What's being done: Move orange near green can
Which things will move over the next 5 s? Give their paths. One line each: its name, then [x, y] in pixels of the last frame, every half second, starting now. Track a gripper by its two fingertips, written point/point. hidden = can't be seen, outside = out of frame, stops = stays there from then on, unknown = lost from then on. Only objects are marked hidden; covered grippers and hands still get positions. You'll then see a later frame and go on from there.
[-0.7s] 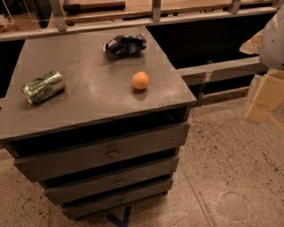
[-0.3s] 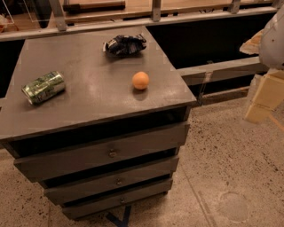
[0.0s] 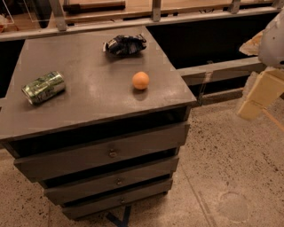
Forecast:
robot gripper: [241, 118]/[240, 50] [220, 110]/[235, 51] [204, 107]/[226, 55] [194, 106]/[218, 59] [192, 105]/[216, 57] [185, 100]/[203, 56] [177, 96]/[189, 55] [167, 94]/[177, 55] [157, 92]/[165, 55] [150, 93]/[157, 58] [145, 95]/[151, 59]

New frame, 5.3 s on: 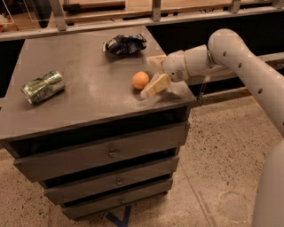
orange: [141, 81] [139, 80] [136, 78] [130, 77] [116, 74] [102, 71] [92, 73] [87, 75] [85, 77] [86, 77] [86, 79]
robot gripper: [142, 95]/[147, 60] [138, 92]/[142, 63] [133, 88]/[137, 67] [125, 85]/[129, 68] [110, 82]/[114, 66] [95, 80]/[100, 64] [85, 80]/[91, 66] [78, 82]/[85, 68] [77, 84]/[84, 70] [77, 84]/[85, 70] [75, 96]/[96, 61]

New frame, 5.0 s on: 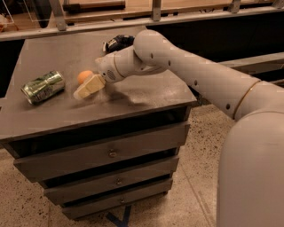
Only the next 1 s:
robot gripper: [75, 96]/[96, 61] [79, 94]/[99, 60] [89, 90]/[110, 56]

